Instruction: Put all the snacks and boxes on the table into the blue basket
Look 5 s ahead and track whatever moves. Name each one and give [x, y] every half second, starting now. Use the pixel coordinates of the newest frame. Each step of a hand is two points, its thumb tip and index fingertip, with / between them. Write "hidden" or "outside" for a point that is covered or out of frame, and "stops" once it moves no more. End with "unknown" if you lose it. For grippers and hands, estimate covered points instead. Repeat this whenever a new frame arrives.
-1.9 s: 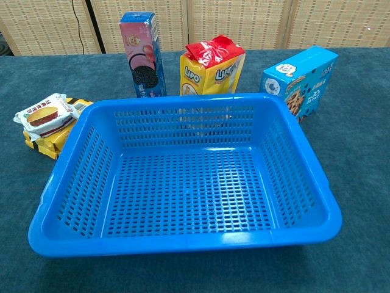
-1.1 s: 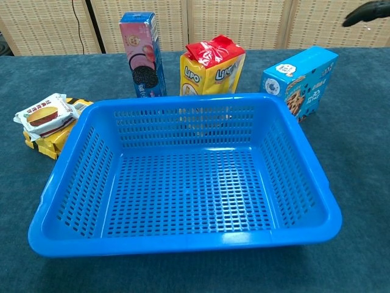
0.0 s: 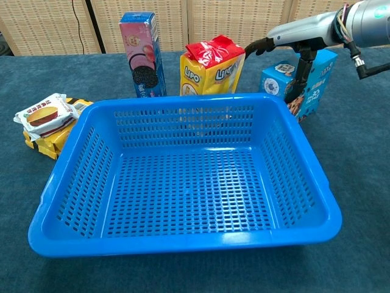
light blue cookie box: [296, 88] [302, 84] [325, 39] [279, 55] [251, 110] [236, 166] stops
left robot hand: outside outside outside outside outside outside outside outside [8, 129]/[28, 67] [42, 137]/[54, 83] [57, 133]/[61, 101]
right robot hand: [286, 101]/[245, 57] [289, 88]/[269, 62] [338, 38]/[306, 10] [303, 66]/[262, 21] [278, 128]/[229, 99] [284, 132]/[159, 64] [369, 63]/[356, 0] outside outside outside outside

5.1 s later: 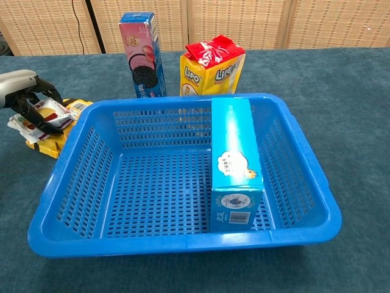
white pastry packet: [42, 120] [25, 91] [79, 91] [157, 174] [165, 181] stops
yellow cracker pack with black stripe: [62, 128] [60, 127] [60, 127] [60, 127] [60, 127] [60, 127] [62, 124] [61, 121] [58, 90] [71, 74] [117, 147]
left robot hand: [62, 132]/[63, 106] [47, 103]/[47, 77] [97, 112]/[108, 77] [129, 177]/[173, 95] [44, 95]/[59, 19] [36, 120]/[40, 66] [60, 136]/[62, 87] [67, 136]/[64, 93] [59, 109]/[57, 56] [58, 102]/[76, 29] [82, 183]/[138, 98]

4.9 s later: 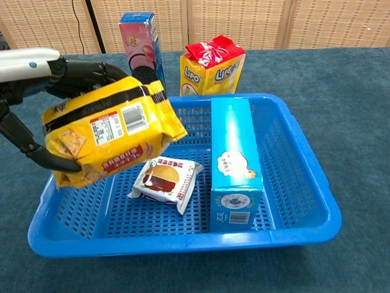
yellow cracker pack with black stripe: [112, 132] [131, 190] [149, 211] [149, 211] [149, 211] [149, 211] [149, 211] [149, 214] stops
yellow and red Lipo bag: [211, 82] [211, 82] [211, 82] [211, 82] [211, 82] [211, 82] [211, 82] [214, 84] [236, 48] [249, 10] [194, 36]
left robot hand: [79, 168]/[131, 81] [92, 225]/[158, 145] [59, 150]/[116, 51] outside outside outside outside outside outside outside outside
right robot hand: outside outside outside outside [344, 50]/[311, 0] [268, 54]/[229, 0] [224, 78]/[186, 28] [207, 87]/[190, 49] [232, 45]/[212, 8] outside [185, 14]/[134, 0]

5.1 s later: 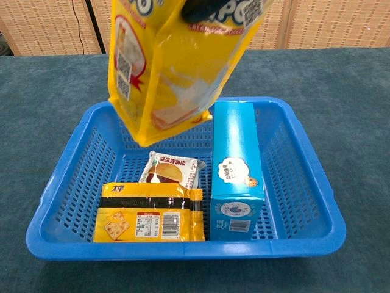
yellow and red Lipo bag: [180, 44] [135, 131] [162, 149] [163, 150] [163, 150] [163, 150] [163, 150] [163, 150] [163, 150] [163, 150] [179, 152]
pink and blue Oreo box: hidden [144, 63] [144, 63] [144, 63] [144, 63] [144, 63] [144, 63] [144, 60] [121, 41] [70, 15] [63, 84]
left robot hand: outside outside outside outside outside [98, 47]/[114, 2] [136, 56]/[152, 11] [152, 52]/[159, 22] [151, 40]/[152, 21] outside [22, 42]/[57, 22]
right robot hand: [185, 14]/[134, 0] [139, 129]/[74, 61] [229, 93]/[160, 14] [367, 36]/[341, 0] outside outside outside outside outside outside outside

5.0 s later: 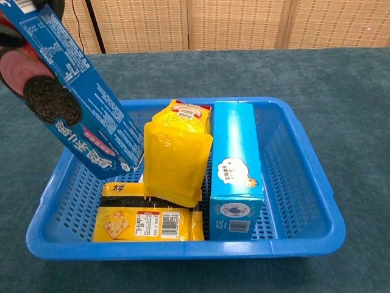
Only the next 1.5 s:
pink and blue Oreo box: [63, 84] [68, 133] [88, 158] [102, 178]
left robot hand: [22, 42]/[57, 22] [46, 106]/[67, 76] [46, 134]/[118, 55] outside

